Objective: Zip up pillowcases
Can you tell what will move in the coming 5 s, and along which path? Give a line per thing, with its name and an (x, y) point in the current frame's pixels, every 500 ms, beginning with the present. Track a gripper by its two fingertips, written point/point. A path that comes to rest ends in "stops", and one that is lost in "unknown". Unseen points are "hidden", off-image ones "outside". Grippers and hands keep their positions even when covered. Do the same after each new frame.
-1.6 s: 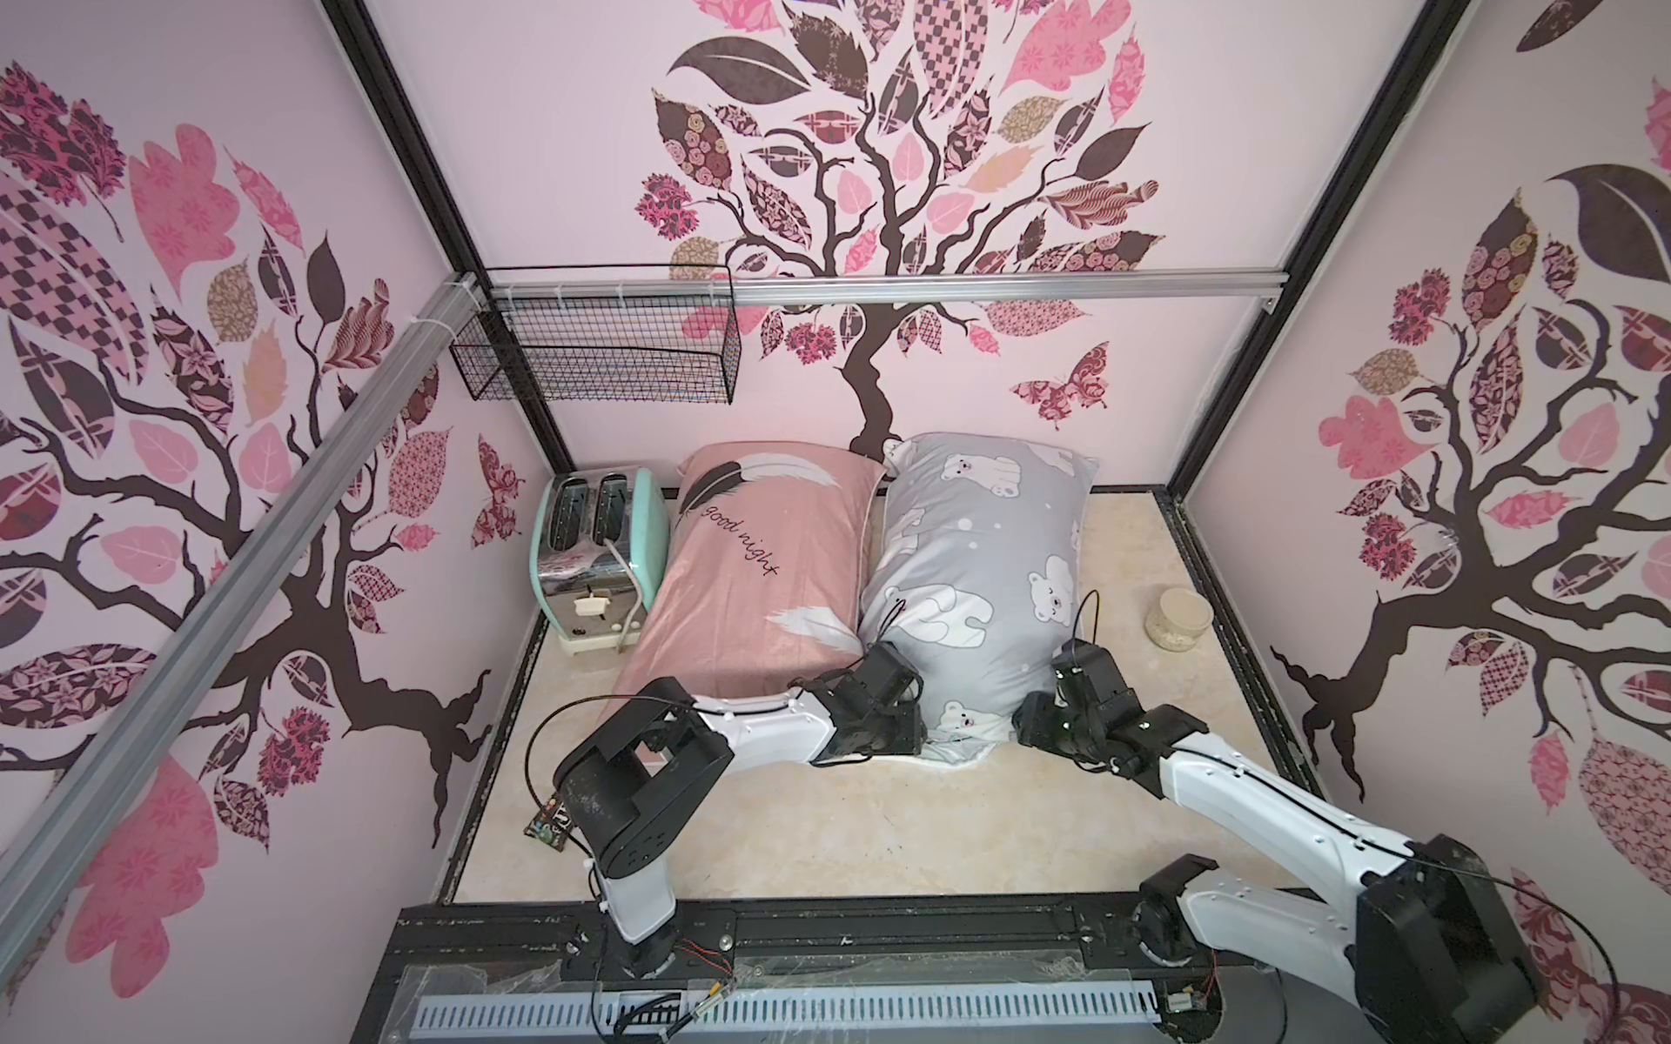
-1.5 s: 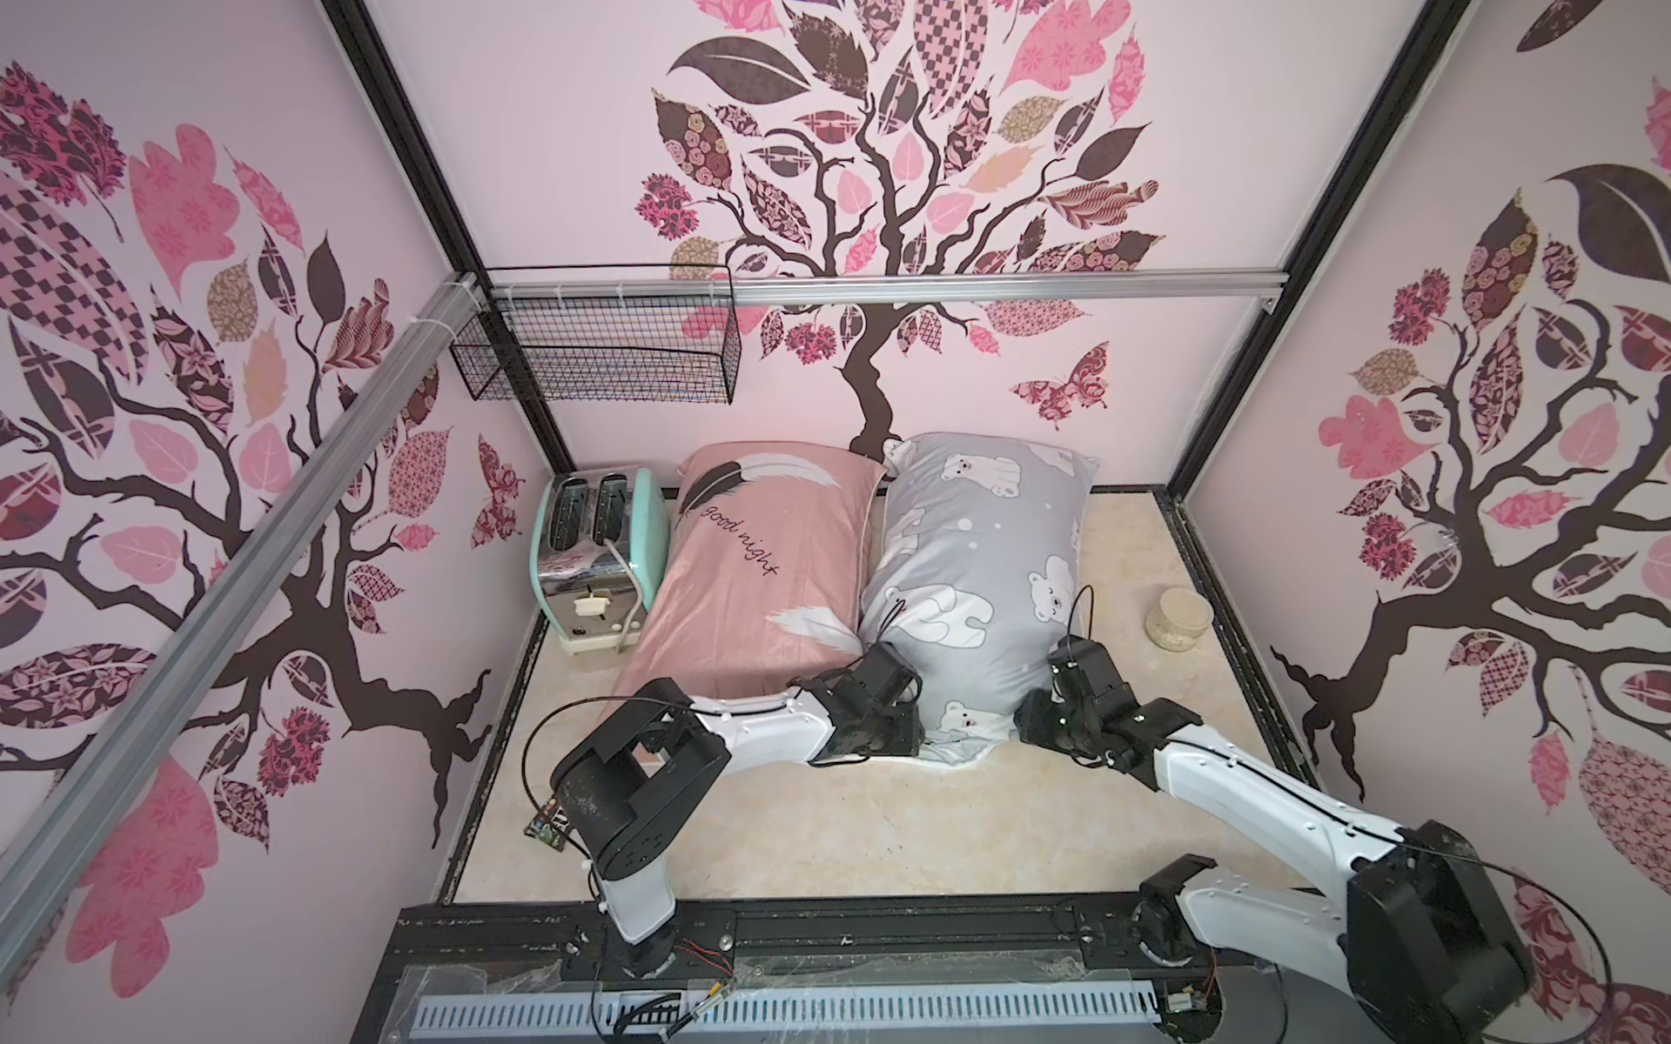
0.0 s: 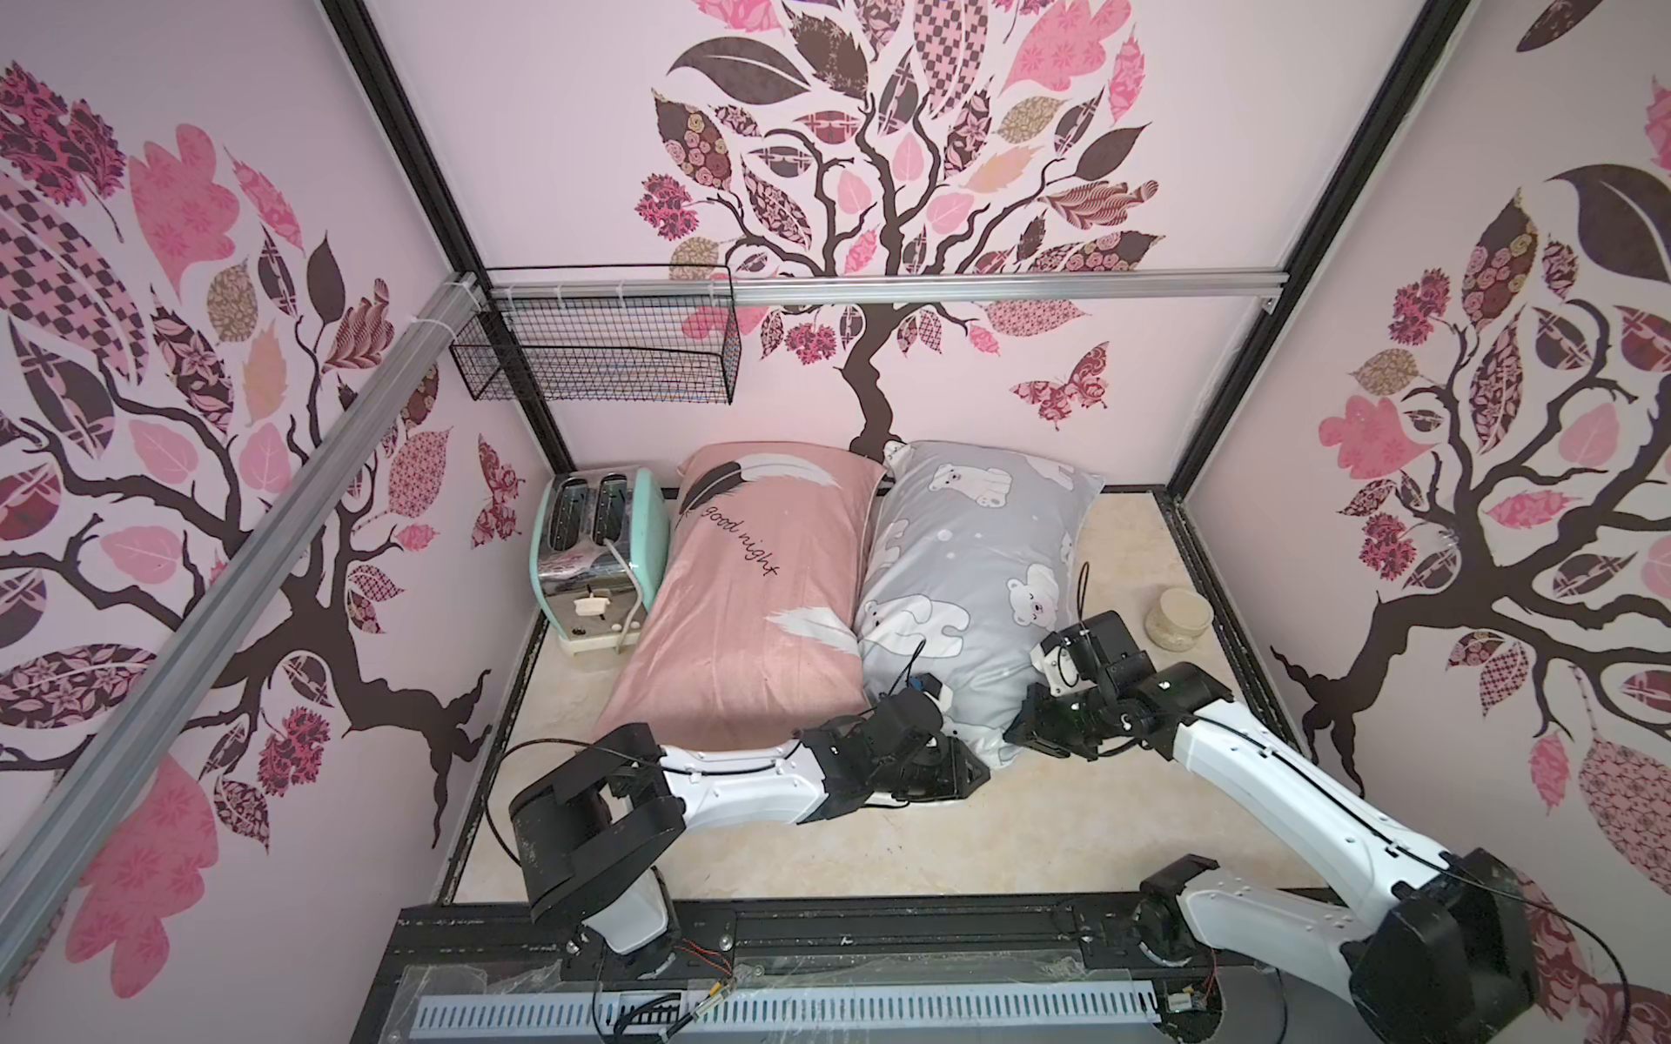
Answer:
robot's left gripper: (972, 778)/(989, 776) (985, 780)/(990, 779) (950, 766)/(970, 764) (982, 791)/(1002, 790) (986, 781)/(1009, 779) (978, 775)/(1001, 773) (978, 771)/(994, 769) (982, 760)/(984, 759) (977, 751)/(978, 751) (978, 722)/(978, 721) (982, 714)/(983, 714)
robot's right gripper: (1001, 732)/(1003, 733) (998, 731)/(1000, 731) (998, 731)/(1000, 731) (998, 731)/(1000, 731) (999, 730)/(1000, 730) (998, 729)/(999, 729) (992, 729)/(993, 729) (990, 729)/(992, 730) (982, 725)/(1017, 735) (1003, 762)/(1022, 762) (963, 763)/(978, 764)

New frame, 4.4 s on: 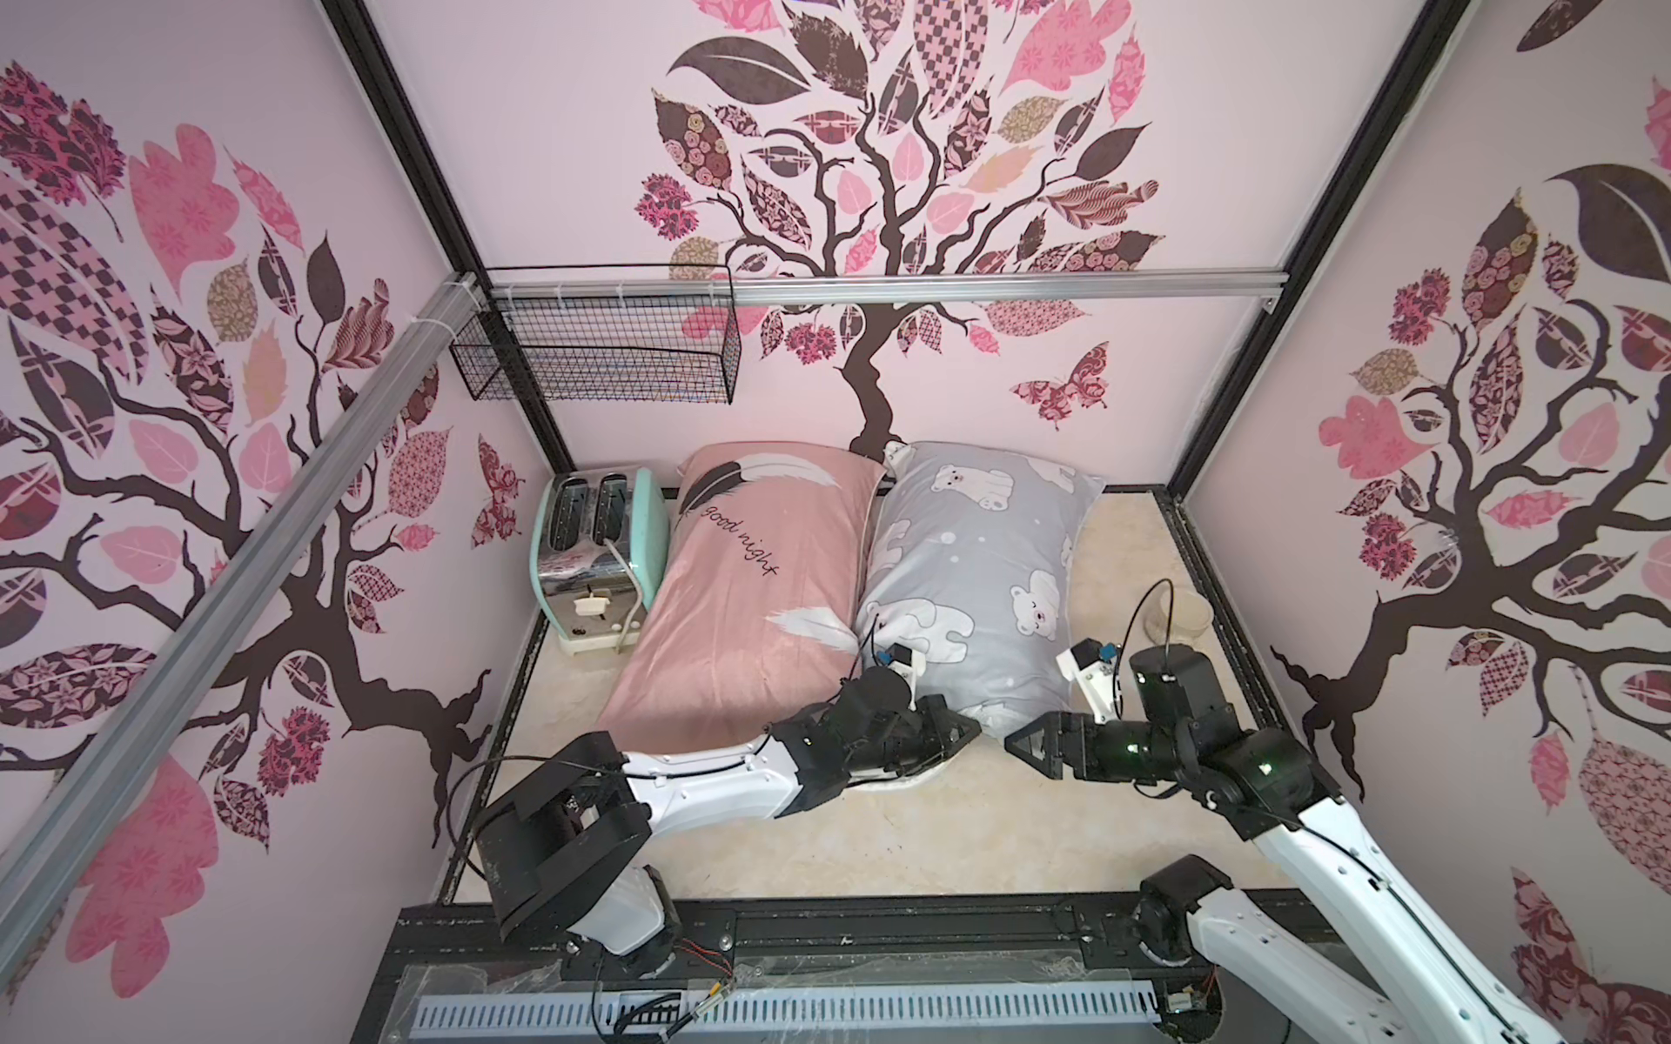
grey polar bear pillow: (969, 598) (971, 600) (971, 600) (971, 597) (971, 595) (971, 595) (971, 596) (971, 600) (971, 606) (972, 620) (974, 637)
robot's left gripper: (977, 730)/(978, 729) (982, 713)/(983, 712) (988, 711)/(989, 710) (1002, 712)/(1003, 711) (1005, 710)/(1006, 709) (1005, 705)/(1005, 704) (1013, 712)/(1014, 711) (1032, 701)/(1033, 700) (996, 704)/(997, 703) (918, 744)/(937, 741) (944, 753)/(976, 757)
robot's right gripper: (1002, 745)/(1038, 745) (966, 776)/(982, 776) (953, 744)/(966, 745) (951, 731)/(963, 733) (961, 722)/(962, 722) (958, 719)/(969, 721) (959, 719)/(959, 719) (954, 734)/(954, 734) (953, 746)/(957, 746) (962, 766)/(990, 764) (1015, 763)/(1026, 762)

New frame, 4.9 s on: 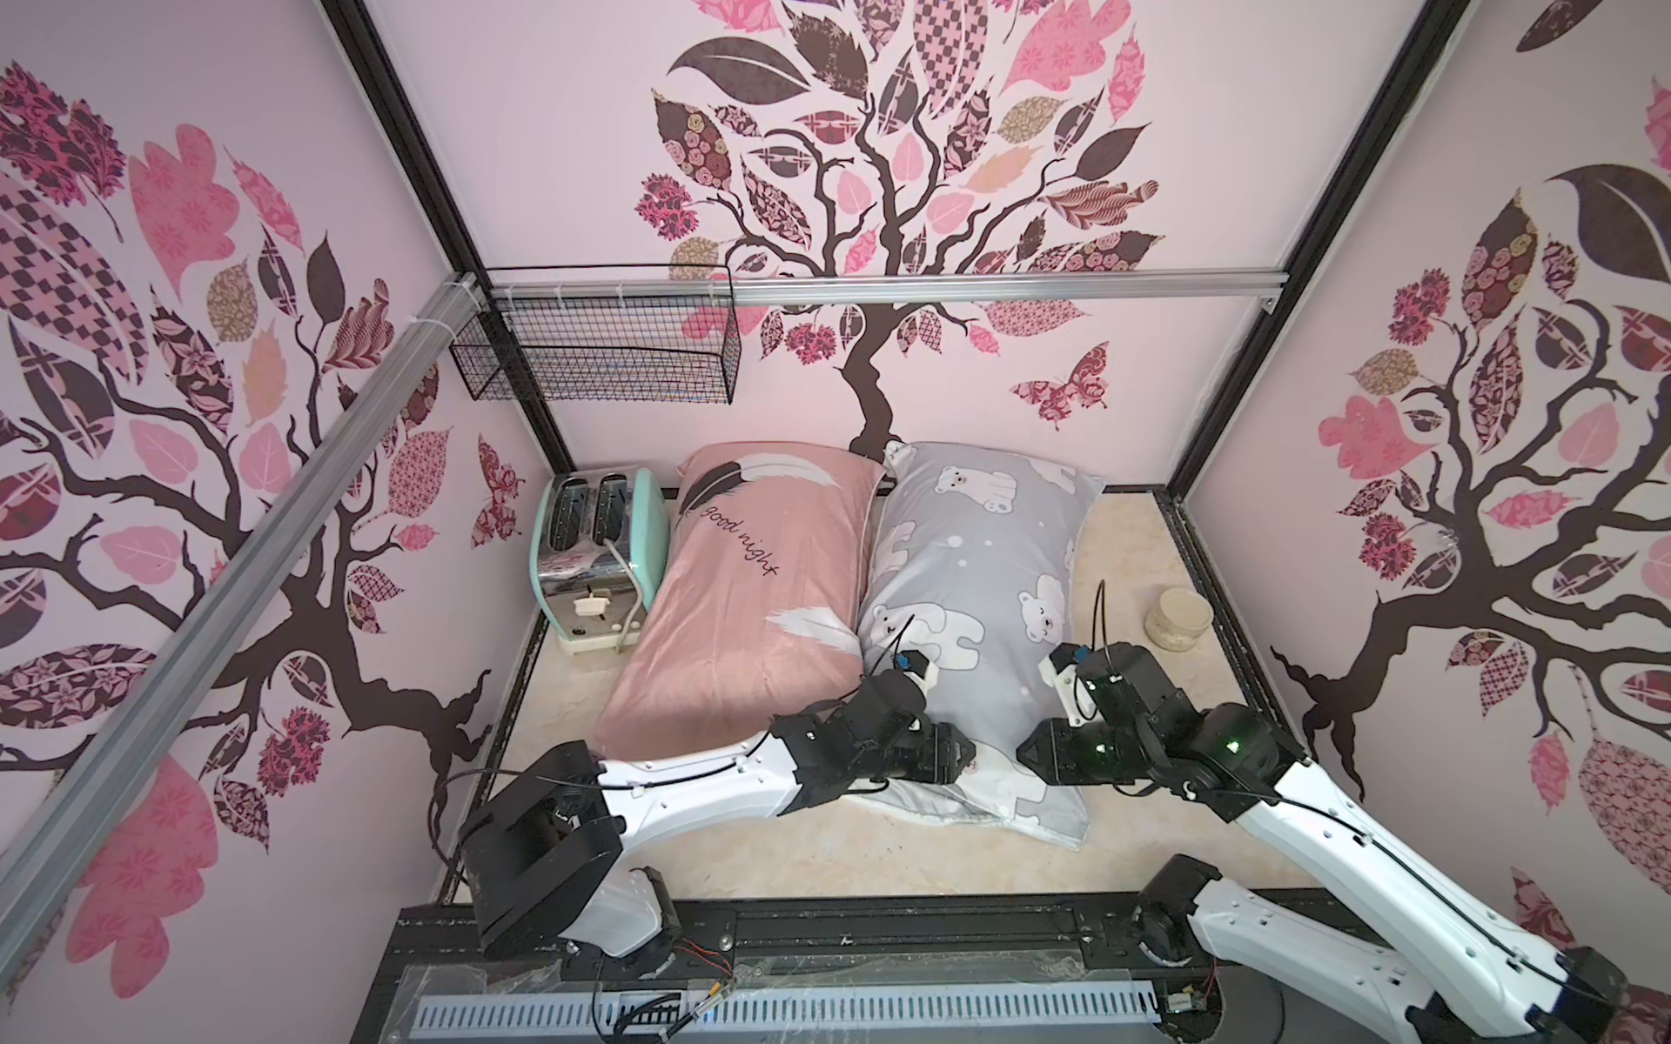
robot's left gripper: (940, 749)/(974, 753) (932, 750)/(957, 748) (912, 741)/(937, 739) (904, 723)/(926, 724) (972, 792)/(985, 791) (995, 801)/(1002, 799) (1000, 802)/(1018, 794) (1011, 803)/(1017, 800) (998, 803)/(1003, 799) (1007, 801)/(1022, 791) (1006, 806)/(1014, 801)
robot's right gripper: (1013, 754)/(1025, 754) (1018, 795)/(1081, 802) (1014, 776)/(1074, 790) (1036, 772)/(1081, 778) (1013, 812)/(1074, 828) (1026, 803)/(1037, 807) (1024, 798)/(1025, 799) (1020, 785)/(1021, 785) stops

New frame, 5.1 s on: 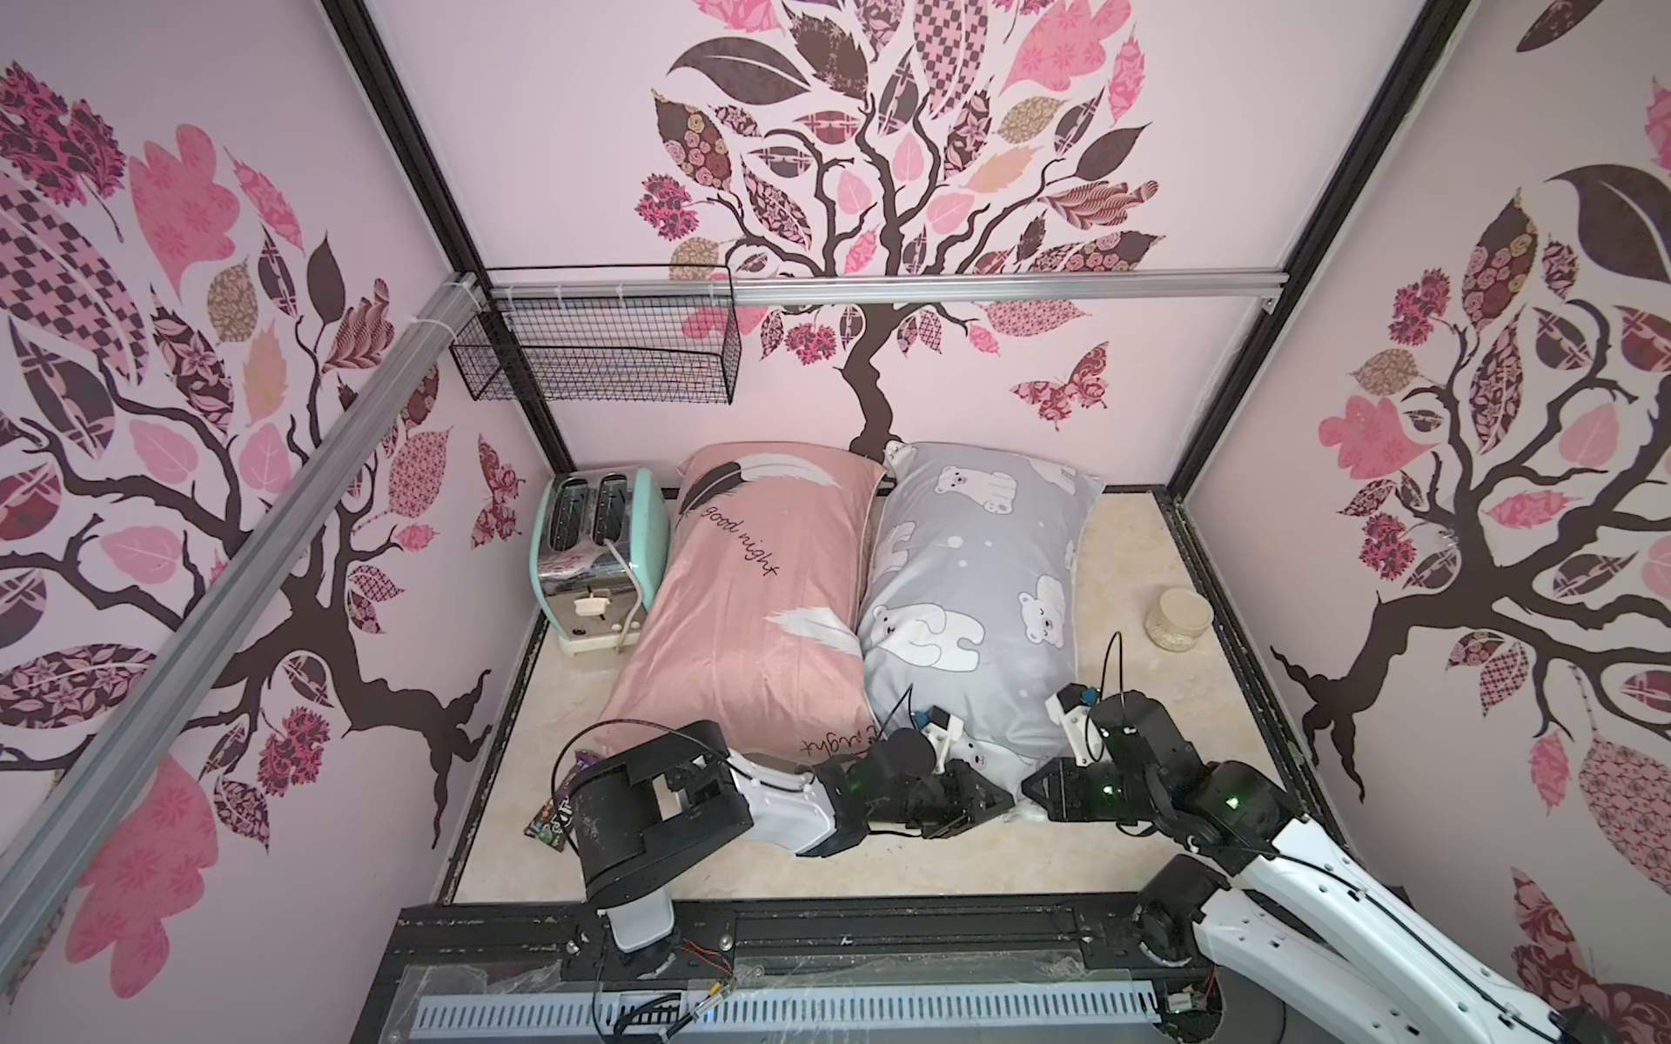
robot's left gripper: (1005, 807)/(1013, 802) (1008, 805)/(1011, 803) (1010, 806)/(1013, 804) (1007, 804)/(1008, 804) (958, 796)/(959, 795) (866, 787)/(867, 787) (826, 762)/(863, 757) (639, 658)/(709, 641) (631, 622)/(694, 610) stops
robot's right gripper: (1019, 785)/(1020, 785) (1020, 785)/(1021, 785) (1020, 785)/(1021, 785) (1023, 781)/(1024, 781) (1034, 760)/(1035, 760) (1060, 711)/(1061, 711) (1043, 657)/(1117, 655) (1089, 639)/(1156, 650) (1085, 619)/(1148, 632) stops

